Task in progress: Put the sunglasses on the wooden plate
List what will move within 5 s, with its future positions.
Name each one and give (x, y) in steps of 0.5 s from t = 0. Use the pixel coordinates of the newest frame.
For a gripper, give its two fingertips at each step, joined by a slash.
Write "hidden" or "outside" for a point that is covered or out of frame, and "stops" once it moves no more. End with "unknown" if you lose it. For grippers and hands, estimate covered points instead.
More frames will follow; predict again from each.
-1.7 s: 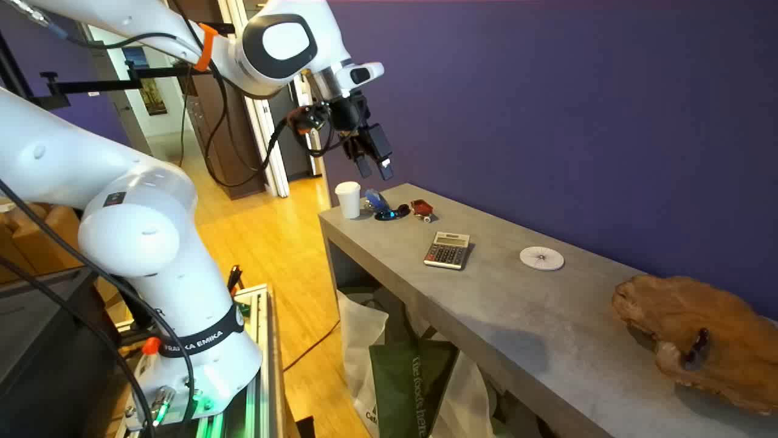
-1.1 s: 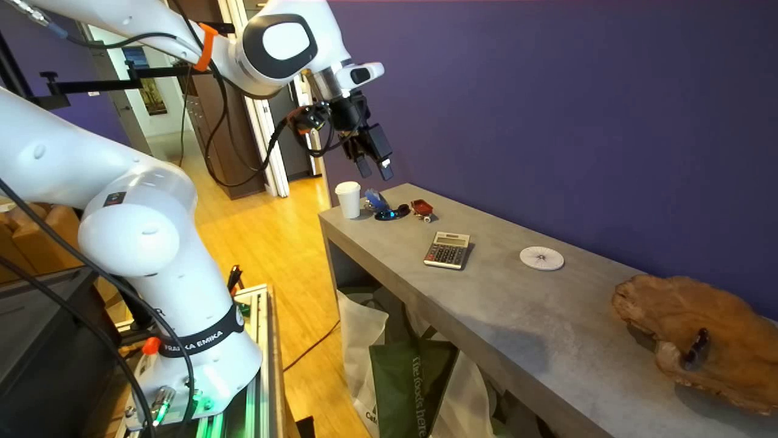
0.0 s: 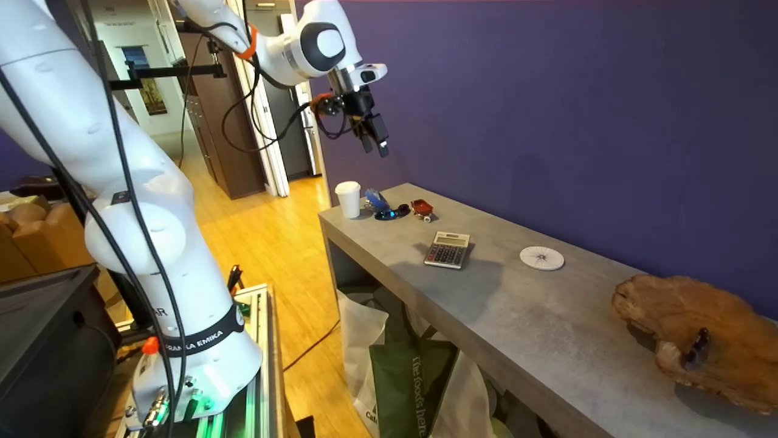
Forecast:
gripper: (386, 155)/(371, 151) (389, 162)/(377, 156) (391, 164)/(378, 157) (390, 172)/(374, 165) (389, 189)/(373, 179) (391, 200)/(378, 188) (396, 205)/(384, 192) (393, 208)/(384, 198) (392, 212)/(385, 203) stops

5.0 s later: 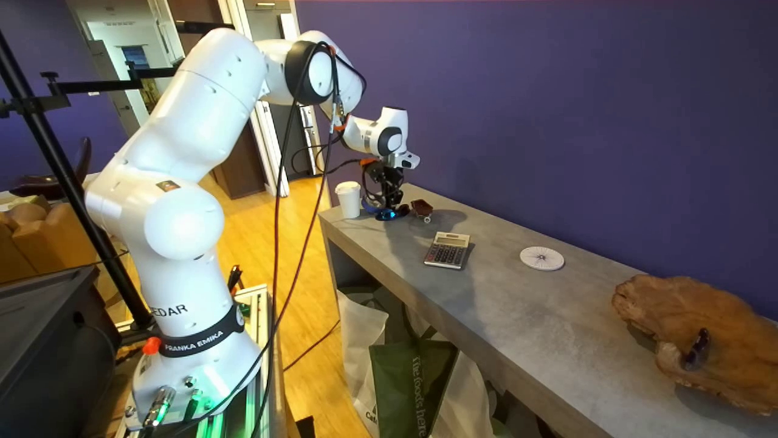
blue-lensed sunglasses: (391, 213) (393, 213) (393, 213) (389, 208) (383, 197) (394, 195) (405, 194) (419, 193) (453, 195) (527, 201) (592, 206)
gripper: (393, 212)/(389, 207) (396, 214)/(393, 210) (395, 214)/(394, 213) (389, 209)/(388, 209) (384, 194)/(383, 193) (396, 186)/(395, 186) (412, 191)/(411, 190) (412, 194)/(411, 193) (456, 194)/(455, 193) (542, 198)/(542, 196) (591, 201)/(592, 198)

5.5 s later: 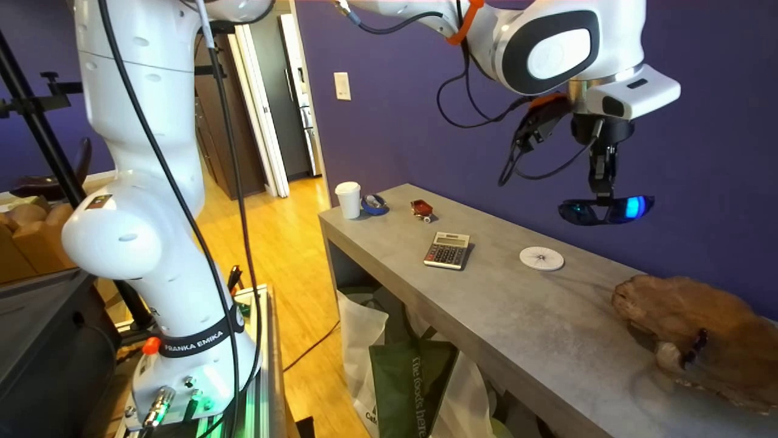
blue-lensed sunglasses: (605, 211) (654, 247) (682, 285) (684, 307) (688, 322) (686, 321) (667, 305) (694, 310) (707, 314) stops
small dark figurine: (697, 348) (697, 348) (697, 348) (697, 348) (695, 348) (694, 350) (699, 354) (712, 352) stops
gripper: (608, 204)/(608, 202) (669, 243)/(671, 240) (685, 279)/(688, 276) (689, 304)/(692, 301) (692, 319)/(696, 316) (691, 326)/(707, 316) (670, 305)/(697, 280) (682, 283)/(704, 253) (647, 280)/(657, 253) (616, 237)/(607, 220) (572, 201)/(557, 189)

